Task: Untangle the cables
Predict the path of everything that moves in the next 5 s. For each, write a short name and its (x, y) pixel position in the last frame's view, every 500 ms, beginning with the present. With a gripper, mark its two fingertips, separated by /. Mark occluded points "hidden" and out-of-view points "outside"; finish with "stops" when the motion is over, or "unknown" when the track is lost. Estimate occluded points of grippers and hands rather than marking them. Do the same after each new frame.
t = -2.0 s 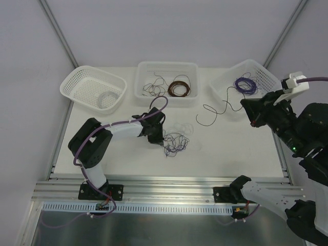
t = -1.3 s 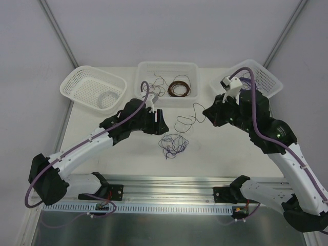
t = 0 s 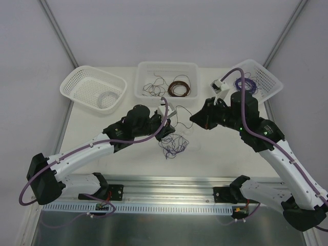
thin brown cable: (181, 119) (167, 102) (161, 72) (155, 89) stops
long purple cable: (174, 144) (174, 144) (174, 144) (174, 144) (174, 144) (174, 144) (174, 144) (174, 139) (175, 131) stops
long purple cable: (174, 145) (174, 145) (174, 145) (174, 145) (174, 145) (174, 145) (174, 145) (173, 142) (173, 138) (174, 141) (174, 143)
short purple cable: (173, 146) (173, 146) (173, 146) (173, 146) (173, 146) (173, 146) (173, 146) (173, 143) (173, 139) (174, 142) (175, 144)
robot's left gripper: (175, 129)/(175, 130) (169, 107)/(169, 108) (161, 69)/(161, 69) (153, 76)/(163, 78) (153, 102)/(168, 105) (159, 142)/(172, 145) (178, 145)/(185, 148) (180, 141)/(181, 141) (173, 94)/(174, 94) (172, 105)/(173, 106) (175, 107)/(175, 107)
robot's right gripper: (191, 118)/(192, 117) (200, 121)/(217, 117) (204, 128)/(222, 125) (205, 131)/(223, 128) (200, 136)/(218, 134) (191, 141)/(205, 141) (194, 140)/(207, 142) (198, 138)/(211, 141) (200, 138)/(213, 140) (194, 135)/(206, 133) (174, 132)/(183, 127)

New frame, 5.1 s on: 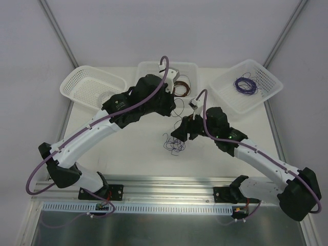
long purple cable: (176, 129) (175, 131) (195, 109) (200, 105) (199, 109) (199, 113) (198, 118) (196, 123) (206, 126) (224, 96) (258, 91)
long purple cable: (174, 143) (174, 143) (183, 139) (188, 139) (190, 139) (193, 140) (184, 140) (175, 140) (174, 143) (181, 138) (170, 147)
short purple cable: (175, 145) (175, 144) (182, 140) (186, 140) (189, 141) (192, 141) (183, 141) (173, 140) (172, 143) (179, 139) (170, 147)
thin white cable: (183, 133) (183, 133) (188, 132) (190, 130) (191, 130) (192, 129) (188, 130) (185, 132) (177, 134) (168, 139) (171, 136)
robot's left gripper: (175, 106)/(176, 106) (165, 103)/(168, 104) (151, 108)/(169, 113) (156, 127)/(170, 132) (176, 131)/(189, 139) (185, 134)/(198, 140) (192, 133)/(192, 133) (172, 132)/(173, 132) (153, 128)/(154, 128) (148, 144)/(148, 144) (135, 140)/(135, 140)
robot's right gripper: (171, 133)/(178, 129) (178, 135)/(178, 135) (197, 94)/(197, 94) (199, 82)/(199, 82) (195, 90)/(195, 90) (197, 91)/(197, 91) (200, 92)/(200, 92) (222, 101)/(222, 101) (234, 117)/(234, 117) (235, 82)/(235, 82) (276, 45)/(276, 45)

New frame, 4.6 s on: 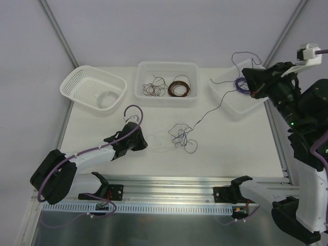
long purple cable: (229, 88) (268, 92) (238, 88) (254, 69) (247, 80) (235, 96) stops
long purple cable: (183, 137) (165, 151) (160, 150) (159, 150) (159, 150) (159, 150) (159, 150) (159, 150) (159, 150) (160, 147) (163, 138)
short purple cable: (181, 137) (167, 151) (162, 150) (161, 150) (161, 150) (161, 150) (161, 150) (161, 150) (161, 150) (163, 147) (167, 137)
thin white cable: (165, 140) (173, 135) (171, 136) (171, 136) (171, 136) (171, 136) (171, 136) (171, 136) (171, 136) (169, 136) (164, 138)
robot's left gripper: (146, 144)/(147, 144) (126, 139)/(127, 139) (124, 134)/(134, 130) (115, 128)/(132, 128) (107, 130)/(126, 129) (108, 130)/(126, 130) (110, 131)/(128, 131) stops
robot's right gripper: (245, 68)/(245, 68) (279, 44)/(279, 44) (254, 54)/(254, 54) (263, 30)/(263, 30) (261, 40)/(261, 40) (236, 76)/(246, 80) (207, 92)/(222, 94) (182, 147)/(190, 147) (172, 150)/(177, 151) (173, 154)/(173, 154) (174, 128)/(174, 128)

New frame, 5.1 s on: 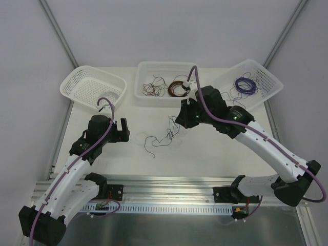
long purple cable: (164, 136) (178, 137) (178, 143) (179, 139) (179, 135) (184, 125) (155, 143) (153, 147) (152, 148) (152, 149) (159, 138)
short purple cable: (169, 134) (180, 136) (179, 142) (178, 140) (174, 139) (167, 133) (149, 141) (149, 144) (149, 146) (148, 147) (141, 147)
thin white cable: (162, 139) (172, 142) (171, 144) (172, 144) (174, 144) (167, 138) (150, 132) (146, 136) (146, 136) (145, 136) (137, 139)
robot's left gripper: (111, 131)/(129, 132) (118, 131)/(135, 133) (150, 137)/(164, 140) (171, 145)/(184, 149) (175, 141)/(176, 141) (164, 127)/(165, 127) (141, 130)/(142, 130) (147, 137)/(147, 137) (146, 140)/(146, 140) (145, 141)/(145, 140) (132, 141)/(133, 141)
robot's right gripper: (177, 120)/(177, 120) (183, 121)/(183, 121) (184, 127)/(184, 127) (186, 124)/(186, 124) (192, 123)/(192, 123) (220, 121)/(220, 121) (225, 124)/(225, 124) (179, 143)/(184, 141) (164, 148)/(168, 146) (159, 147)/(161, 147) (180, 134)/(180, 134)

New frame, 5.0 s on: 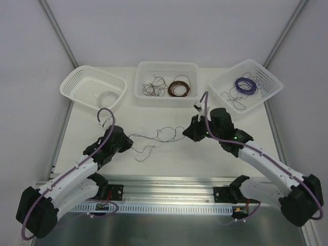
long purple cable: (159, 137) (180, 121) (169, 143) (167, 149) (167, 149) (168, 138) (169, 142) (170, 145) (170, 145) (170, 145) (174, 138)
short purple cable: (140, 147) (143, 147) (146, 152) (148, 154) (147, 155) (148, 156) (148, 156) (148, 156) (148, 156) (148, 156) (152, 155)
thin white cable: (136, 139) (142, 137) (143, 137) (143, 137) (142, 138) (140, 141) stops
robot's left gripper: (132, 141)/(132, 141) (144, 138)/(145, 138) (143, 146)/(146, 144) (138, 147)/(150, 143) (138, 144)/(150, 140) (142, 132)/(155, 131) (155, 126)/(164, 130) (157, 125)/(165, 130) (159, 126)/(166, 131) (165, 130)/(165, 130) (145, 121)/(148, 121)
robot's right gripper: (183, 133)/(183, 133) (206, 121)/(206, 121) (204, 110)/(204, 110) (186, 136)/(192, 134) (179, 146)/(180, 145) (179, 128)/(179, 128) (179, 133)/(179, 133) (180, 136)/(180, 136) (178, 139)/(178, 139) (179, 140)/(179, 140) (195, 133)/(195, 133)

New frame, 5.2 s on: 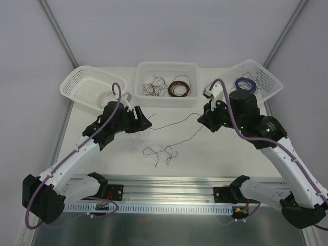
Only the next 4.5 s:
long purple cable: (177, 134) (191, 120) (190, 120) (190, 120) (191, 119) (209, 109) (228, 119) (251, 83) (251, 82) (245, 94)
short purple cable: (155, 154) (184, 142) (184, 143) (186, 142) (188, 141) (168, 130) (153, 130) (152, 132) stops
thin white cable: (141, 144) (155, 151) (162, 150) (164, 150) (166, 150) (153, 148) (137, 152) stops
robot's left gripper: (142, 125)/(151, 124) (144, 138)/(154, 136) (163, 140)/(173, 143) (181, 145)/(187, 148) (183, 145)/(184, 145) (163, 135)/(163, 135) (144, 137)/(144, 137) (141, 140)/(150, 137) (135, 142)/(150, 139) (133, 144)/(149, 141)
robot's right gripper: (199, 119)/(199, 119) (201, 98)/(201, 98) (200, 99)/(200, 99) (200, 100)/(200, 100) (201, 101)/(201, 101) (227, 96)/(227, 96) (248, 93)/(248, 93) (265, 66)/(265, 66) (268, 53)/(268, 53) (244, 70)/(259, 74)

